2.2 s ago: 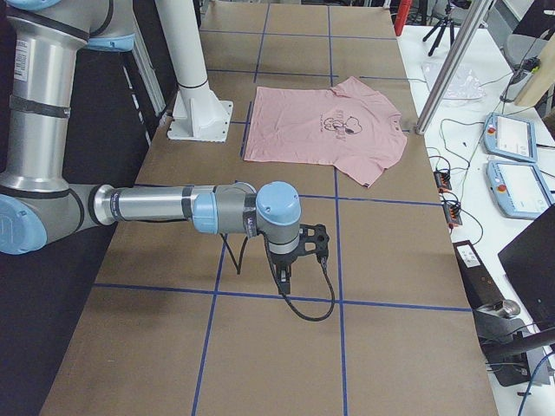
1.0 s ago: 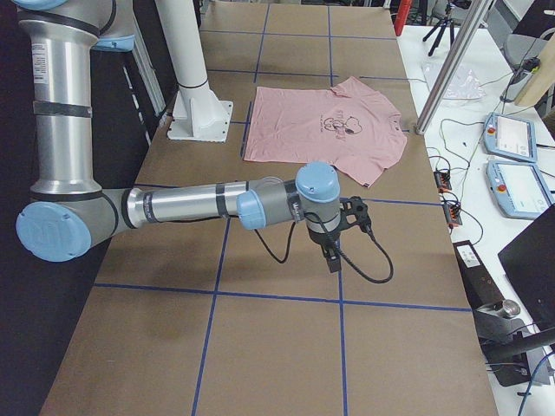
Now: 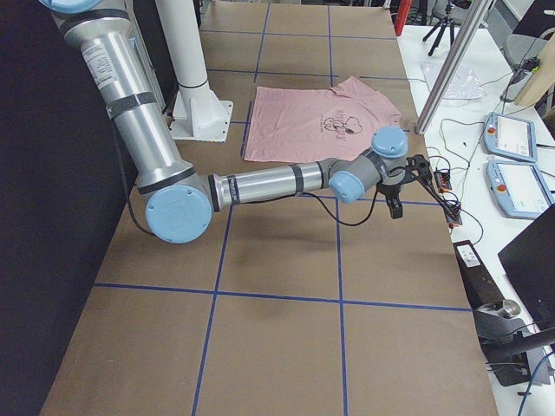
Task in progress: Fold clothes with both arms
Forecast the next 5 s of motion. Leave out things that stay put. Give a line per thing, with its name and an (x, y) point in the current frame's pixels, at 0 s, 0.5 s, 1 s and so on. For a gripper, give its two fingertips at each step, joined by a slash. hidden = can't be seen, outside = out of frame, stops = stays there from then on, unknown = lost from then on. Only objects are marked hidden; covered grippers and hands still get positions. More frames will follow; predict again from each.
robot's left gripper: outside (366, 4)/(358, 10) (365, 6)/(357, 13) (365, 7)/(356, 14) (365, 8)/(356, 14) (364, 8)/(355, 14) (363, 8)/(354, 14) (361, 7)/(352, 13) stops
robot's right gripper: (386, 190)/(394, 214) (383, 162)/(386, 181) (373, 170)/(374, 184) (368, 177)/(368, 187) (367, 180)/(367, 190) (367, 182)/(367, 190) (368, 184)/(368, 184) (368, 181)/(368, 181) (369, 179)/(369, 187) stops

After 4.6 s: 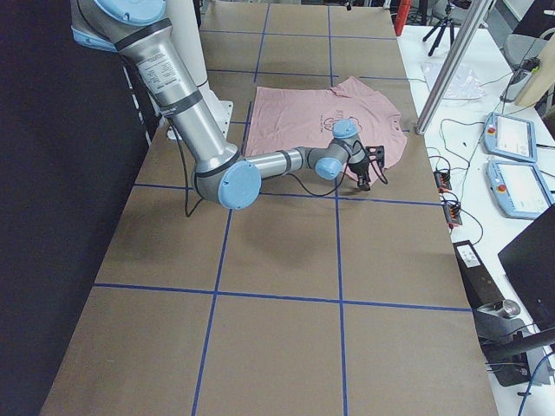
robot's left gripper: (359, 7)/(349, 13) (358, 7)/(348, 13) (357, 7)/(347, 13) (357, 7)/(347, 13) (357, 7)/(347, 13) (356, 10)/(347, 16) (357, 33)/(352, 40) (356, 59)/(356, 66) (354, 73)/(354, 79) (351, 77)/(351, 83) (351, 78)/(351, 83)
robot's right gripper: (369, 182)/(368, 190) (369, 183)/(369, 188) (371, 177)/(371, 177) (369, 148)/(369, 148) (367, 136)/(367, 137) (370, 126)/(367, 136) (383, 129)/(384, 145) (385, 161)/(391, 181) (385, 164)/(391, 185) stops

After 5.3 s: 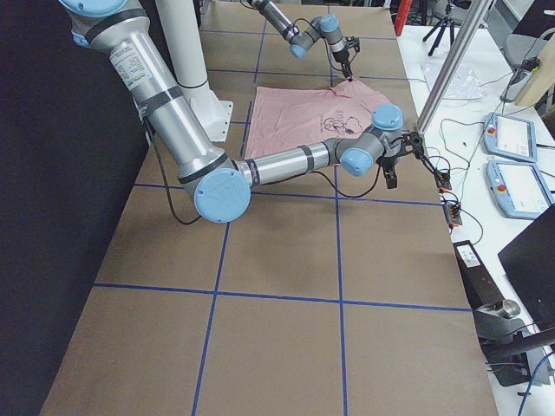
robot's left gripper: (351, 77)/(350, 83) (351, 79)/(351, 82) (354, 77)/(354, 77) (358, 72)/(358, 72) (359, 86)/(359, 86) (352, 99)/(352, 100) (345, 91)/(343, 102) (327, 78)/(324, 87) (299, 75)/(296, 82) (273, 76)/(271, 82) (266, 83)/(265, 87)
robot's right gripper: (384, 166)/(390, 187) (384, 166)/(390, 187) (384, 166)/(390, 187) (384, 166)/(390, 187) (384, 165)/(390, 186) (383, 163)/(389, 184) (372, 147)/(375, 168) (324, 121)/(322, 140) (279, 122)/(273, 139) (263, 129)/(257, 146) (262, 130)/(256, 147)

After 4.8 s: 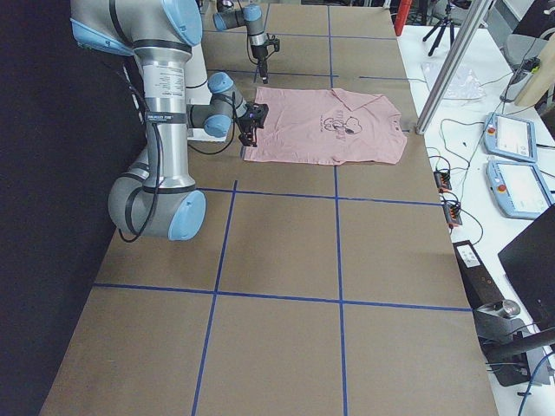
robot's left gripper: (267, 80)/(266, 85) (264, 85)/(264, 89) (262, 88)/(262, 91) (260, 89)/(260, 92) stops
robot's right gripper: (262, 129)/(256, 146) (262, 130)/(256, 147) (262, 130)/(255, 147) (262, 130)/(255, 147) (262, 130)/(255, 147) (259, 134)/(253, 149) (251, 148)/(246, 160) (249, 151)/(244, 162) (249, 153)/(244, 163) (249, 155)/(246, 163) (249, 157)/(248, 161)

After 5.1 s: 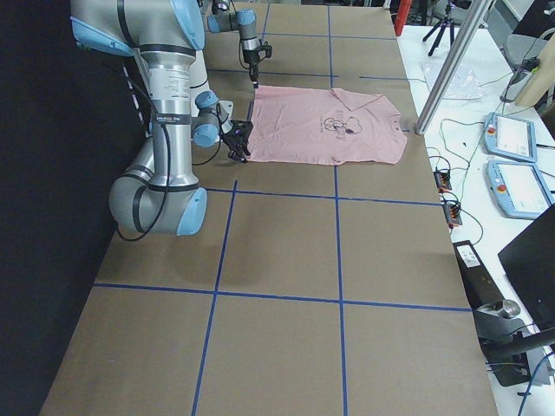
pink t-shirt: (324, 127) (324, 126) (312, 121) (308, 120) (316, 125) (320, 123) (324, 125) stops
robot's left gripper: (257, 90)/(257, 90) (256, 88)/(256, 88) (244, 66)/(244, 66) (246, 49)/(246, 49) (276, 55)/(276, 55) (306, 57)/(306, 57) (332, 65)/(332, 65) (345, 74)/(345, 76) (348, 59)/(344, 70) (316, 68)/(313, 77) (294, 86)/(294, 91)
robot's right gripper: (249, 158)/(248, 160) (250, 155)/(250, 155) (243, 124)/(243, 124) (242, 105)/(242, 105) (277, 106)/(277, 107) (314, 116)/(314, 116) (348, 128)/(347, 128) (368, 146)/(367, 148) (371, 136)/(371, 148) (365, 129)/(365, 144) (365, 128)/(365, 143)

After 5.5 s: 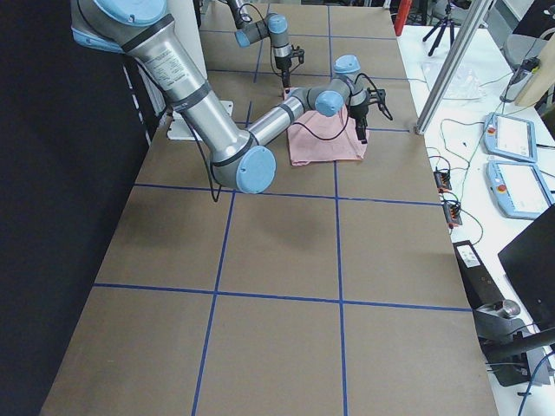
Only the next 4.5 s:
pink t-shirt: (325, 127) (325, 127) (325, 127) (325, 126) (328, 119) (339, 110) (351, 105) stops
robot's left gripper: (289, 89)/(288, 95) (288, 89)/(288, 95) (285, 92)/(285, 96) (287, 92)/(287, 92) (309, 77)/(309, 77) (350, 68)/(350, 68) (381, 70)/(381, 70) (379, 62)/(377, 69) (377, 56)/(373, 67) (377, 56)/(373, 67)
robot's right gripper: (365, 128)/(365, 143) (365, 128)/(365, 143) (365, 128)/(365, 144) (365, 128)/(365, 144) (365, 128)/(365, 144) (365, 128)/(365, 144) (365, 127)/(364, 143) (357, 118)/(354, 133) (340, 114)/(336, 126) (329, 120)/(326, 128)

